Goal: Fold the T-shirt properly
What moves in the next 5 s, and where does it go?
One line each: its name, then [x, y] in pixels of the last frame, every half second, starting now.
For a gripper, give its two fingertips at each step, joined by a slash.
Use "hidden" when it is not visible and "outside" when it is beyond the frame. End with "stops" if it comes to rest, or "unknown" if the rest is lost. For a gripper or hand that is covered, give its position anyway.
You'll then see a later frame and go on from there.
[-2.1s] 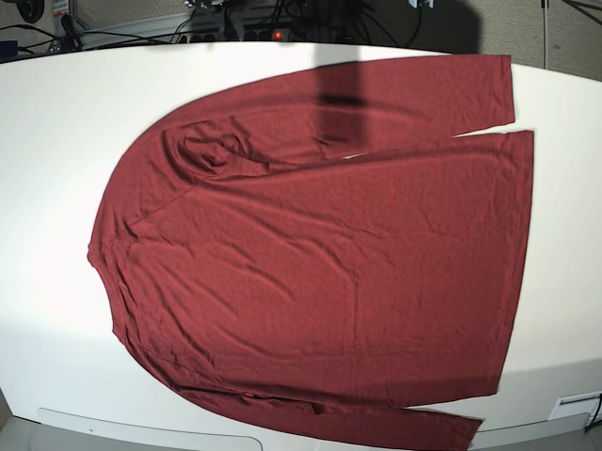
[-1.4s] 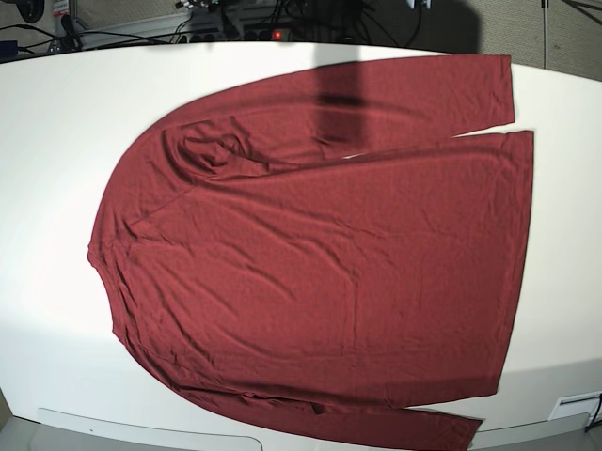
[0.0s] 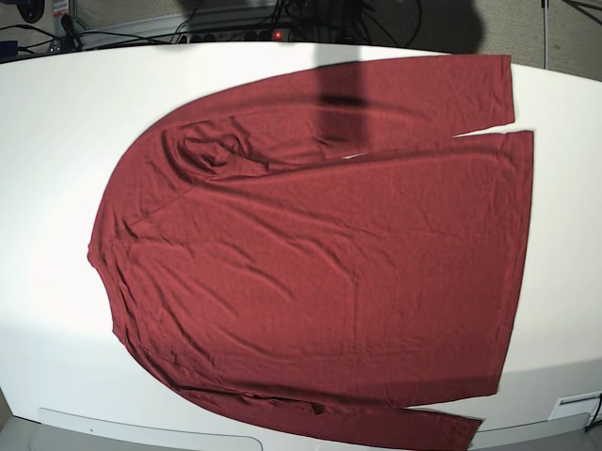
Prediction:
robot's left gripper: outside [470, 25]/[463, 19] [477, 86]/[465, 72] [454, 74]/[442, 59] [444, 77]/[431, 62] [444, 84]/[432, 70] [432, 76]/[431, 75] [428, 73]/[427, 72] stops
robot's right gripper: outside [138, 14]/[138, 14] [96, 57]/[79, 74] [97, 58]/[79, 75] [97, 58]/[79, 75] [96, 58]/[79, 75] [97, 58]/[79, 76] [134, 76]/[118, 102] [157, 73]/[150, 98] [165, 102]/[160, 127] [167, 110]/[167, 110]

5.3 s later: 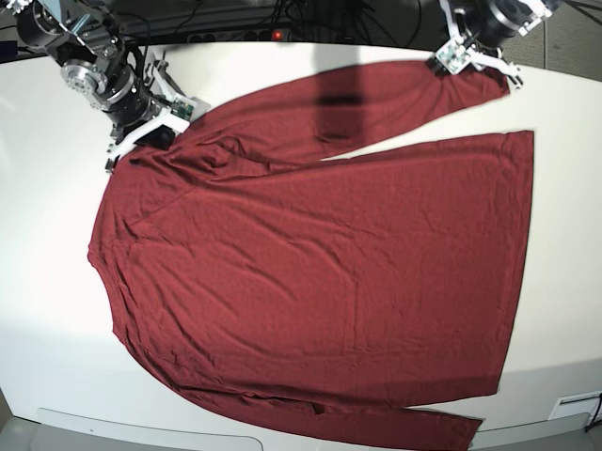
dark red long-sleeved T-shirt: [324, 257] [323, 282] [323, 283] [323, 285] stops
robot's left gripper: [435, 70]/[434, 68] [474, 149]/[473, 148] [489, 181]/[488, 180] [495, 188]/[493, 186] [507, 199]/[494, 190] [497, 151]/[485, 137] [489, 139]/[480, 126] [497, 145]/[489, 133] [496, 130]/[488, 114] [503, 126]/[497, 109] [510, 147]/[508, 137]
robot's right gripper: [165, 141]/[165, 142] [167, 188]/[167, 189] [187, 208]/[187, 209] [199, 228]/[198, 229] [201, 229]/[189, 244] [202, 230]/[189, 246] [197, 195]/[185, 211] [195, 195]/[183, 210] [195, 194]/[183, 210] [192, 192]/[180, 207] [189, 190]/[177, 205]

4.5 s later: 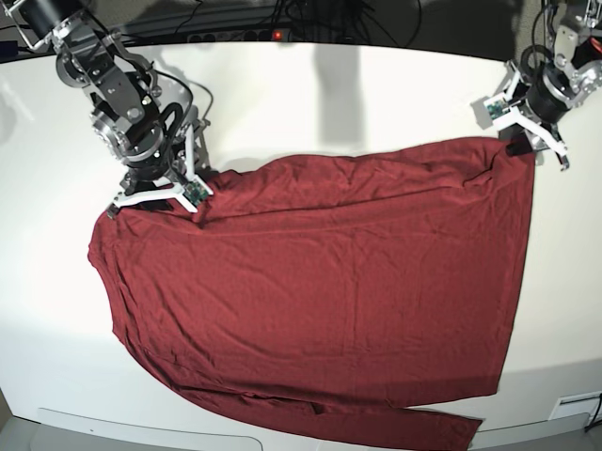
dark red long-sleeved T-shirt: [325, 286] [323, 289] [329, 287] [332, 286] [331, 286] [329, 287] [329, 269] stops
robot's left gripper: [503, 126]/[497, 109] [510, 147]/[508, 137] [523, 119]/[522, 117] [501, 110]/[501, 108] [500, 110]/[499, 108] [488, 109]/[487, 107] [509, 145]/[508, 144] [513, 176]/[512, 174] [537, 145]/[521, 127] [504, 113]/[491, 91] [500, 110]/[487, 88]
robot's right gripper: [192, 192]/[180, 207] [189, 190]/[177, 205] [195, 180]/[185, 197] [205, 149]/[193, 179] [218, 166]/[211, 193] [204, 176]/[203, 177] [172, 210]/[172, 211] [174, 228]/[174, 229] stops

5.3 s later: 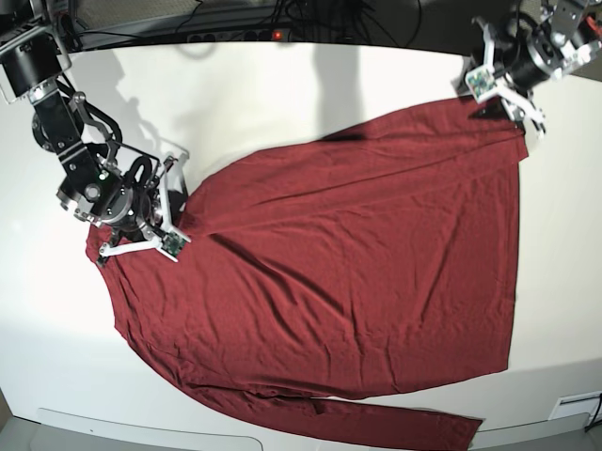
dark red long-sleeved T-shirt: [331, 272] [329, 274] [334, 280] [339, 292] [338, 301] [340, 307] stops
robot's left gripper: [469, 104]/[458, 82] [476, 107]/[464, 87] [470, 92]/[470, 90] [511, 137]/[510, 136] [524, 197]/[523, 197] [517, 203]/[516, 202] [517, 219]/[516, 219] [530, 224]/[515, 220] [499, 221]/[498, 221] [503, 208]/[503, 208] [503, 208]/[503, 208]
robot's right gripper: [173, 226]/[173, 227] [172, 225]/[172, 226] [172, 225]/[171, 226] [174, 252]/[173, 253] [182, 259]/[182, 260] [185, 274]/[184, 275] [185, 278]/[185, 279] [177, 298]/[171, 304] [191, 270]/[191, 270] [164, 286]/[164, 286] [165, 290]/[165, 290]

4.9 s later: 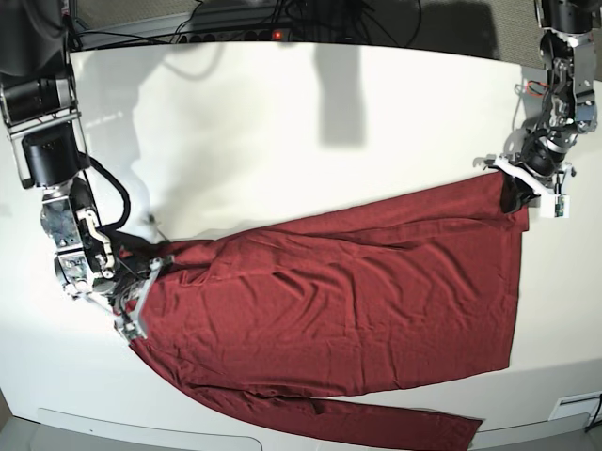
dark red long-sleeved T-shirt: [340, 311] [337, 307] [329, 296] [319, 247] [311, 213] [307, 197] [305, 193] stops
robot's left gripper: [503, 208]/[503, 208] [503, 207]/[503, 207] [502, 175]/[502, 175] [521, 117]/[521, 117] [517, 93]/[517, 93] [516, 97]/[516, 97] [571, 134]/[571, 134] [574, 231]/[560, 227] [531, 281]/[520, 282] [506, 283]/[495, 284] [491, 274]/[480, 275]
robot's right gripper: [155, 298]/[155, 298] [170, 260]/[170, 260] [157, 220]/[157, 220] [151, 158]/[151, 158] [138, 92]/[138, 92] [127, 77]/[127, 77] [121, 109]/[121, 109] [136, 191]/[110, 205] [154, 186]/[130, 199] [143, 233]/[118, 244] [141, 241]/[116, 252]

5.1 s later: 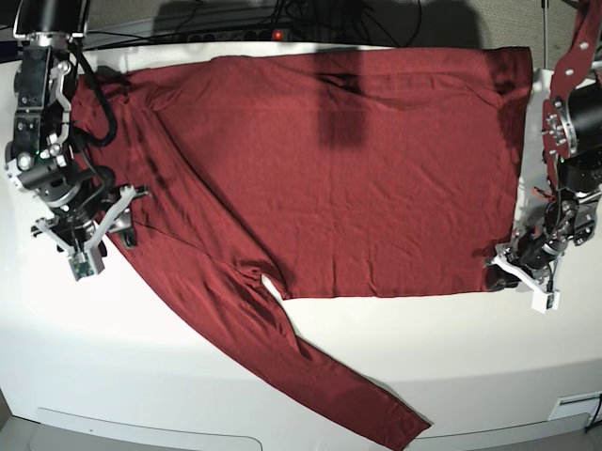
dark red long-sleeved T-shirt: [305, 192] [304, 192] [304, 192] [304, 192] [304, 192] [304, 192] [304, 192] [304, 192] [302, 193] [298, 197] [295, 199]
robot's left gripper: [489, 274]/[478, 274] [475, 270]/[464, 270] [472, 266]/[471, 266] [474, 266]/[474, 266] [475, 268]/[474, 268] [476, 269]/[475, 269] [476, 269]/[475, 269] [475, 269]/[475, 269] [475, 269]/[475, 269] [478, 272]/[478, 272] [466, 280]/[465, 281]
robot's right gripper: [140, 251]/[115, 262] [142, 273]/[116, 283] [149, 280]/[125, 290] [180, 322]/[159, 329] [168, 313]/[148, 319] [163, 309]/[144, 317] [180, 312]/[157, 320] [181, 289]/[163, 295] [160, 290]/[159, 290] [161, 318]/[160, 319] [123, 324]/[122, 324]

